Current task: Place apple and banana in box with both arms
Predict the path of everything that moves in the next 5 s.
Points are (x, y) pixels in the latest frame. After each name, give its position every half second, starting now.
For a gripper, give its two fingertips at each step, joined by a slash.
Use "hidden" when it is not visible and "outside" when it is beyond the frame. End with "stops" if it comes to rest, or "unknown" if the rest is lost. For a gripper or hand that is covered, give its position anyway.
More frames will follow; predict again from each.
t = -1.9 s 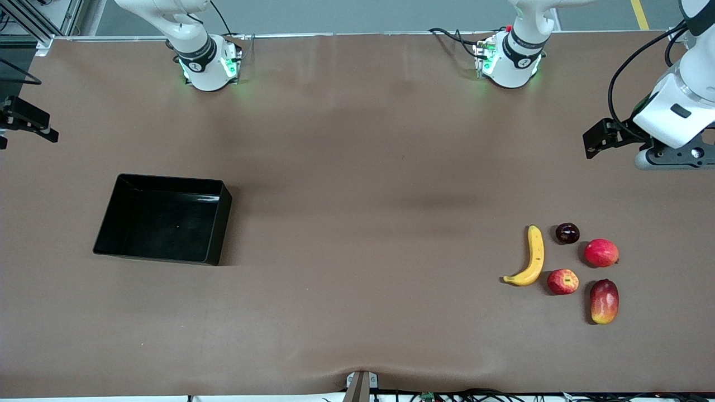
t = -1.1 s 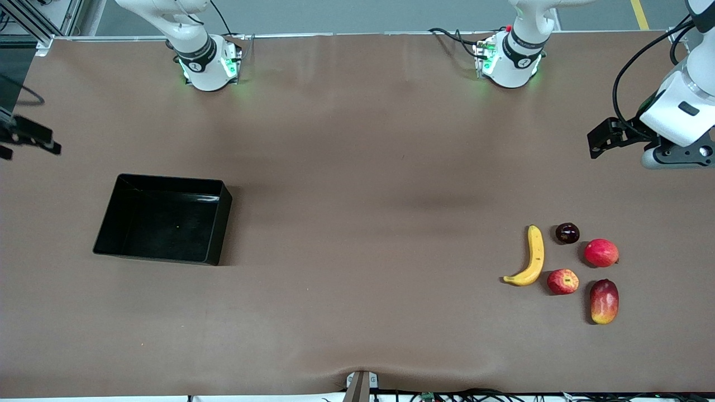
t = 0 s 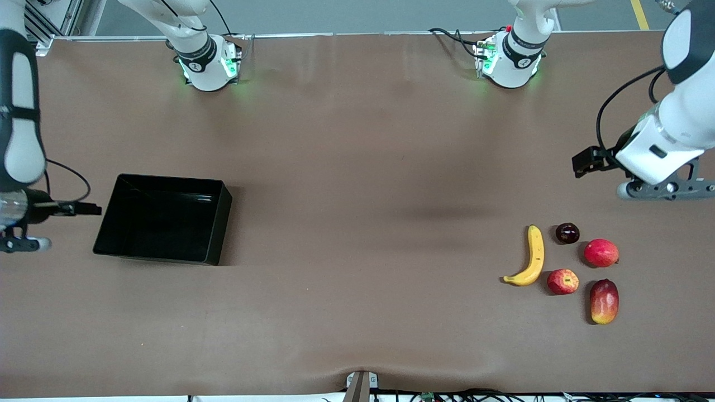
black box: (163, 219) (163, 219) (163, 219) (164, 214) (179, 209) (232, 213) (291, 210) (334, 212) (376, 213) (385, 213) (385, 213)
red-yellow apple: (563, 281) (563, 281) (563, 281) (563, 281) (563, 281) (563, 281) (560, 280) (544, 272) (529, 264) (490, 255) hidden
robot's left gripper: (577, 175)/(623, 175) (562, 205)/(604, 205) (553, 245)/(590, 245) (549, 279)/(581, 275) (554, 290)/(584, 283) (554, 288)/(581, 282) (558, 289)/(578, 285) (553, 287)/(575, 283) (528, 273)/(552, 269) (466, 256)/(489, 252) (413, 227)/(435, 222)
robot's right gripper: (65, 211)/(98, 211) (89, 224)/(119, 222) (104, 214)/(121, 213) (114, 212)/(116, 212) (119, 208)/(120, 208) (183, 210)/(185, 210) (239, 208)/(241, 208) (307, 207)/(309, 207) (330, 212)/(334, 212) (305, 211)/(331, 211) (198, 226)/(233, 233)

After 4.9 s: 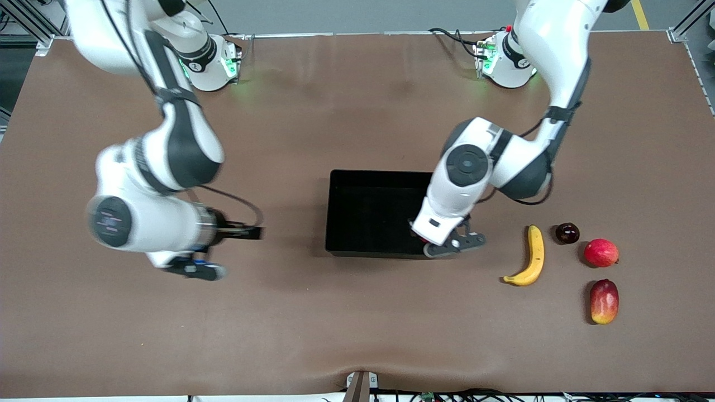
yellow banana: (530, 258) (530, 258) (530, 258) (530, 258) (530, 258) (530, 258) (528, 258) (518, 255) (482, 245) (445, 234) (383, 209)
robot's left gripper: (419, 234)/(442, 229) (398, 202)/(419, 197) (398, 202)/(417, 198) (396, 205)/(424, 199) (441, 228)/(477, 220) (515, 249)/(551, 248) (525, 261)/(555, 269) (524, 259)/(536, 263) (509, 260)/(521, 263) (447, 237)/(460, 239) (383, 209)/(395, 210)
robot's right gripper: (223, 226)/(257, 232) (108, 213)/(145, 223) (38, 164)/(80, 166) (33, 153)/(79, 154) (20, 148)/(67, 149) (7, 145)/(57, 147) (7, 140)/(57, 141) (9, 137)/(58, 138) stops

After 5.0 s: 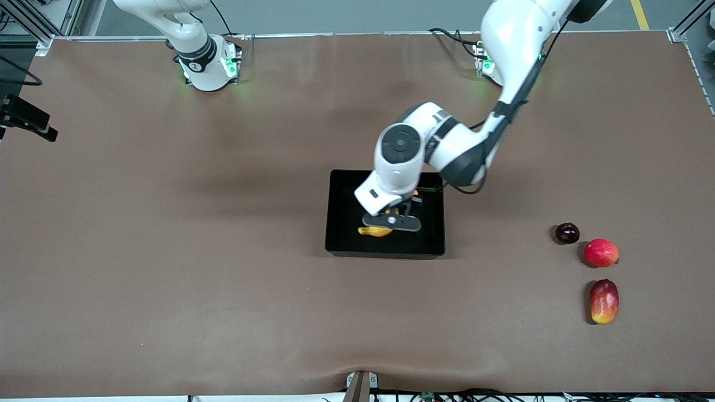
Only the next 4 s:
yellow banana: (384, 209) (369, 209) stops
robot's left gripper: (386, 210)/(398, 211) (367, 207)/(379, 208) (365, 209)/(375, 210) (362, 223)/(385, 224) (420, 236)/(458, 235) (517, 228)/(563, 223) (578, 201)/(628, 195) (590, 179)/(641, 174) (604, 152)/(652, 149)

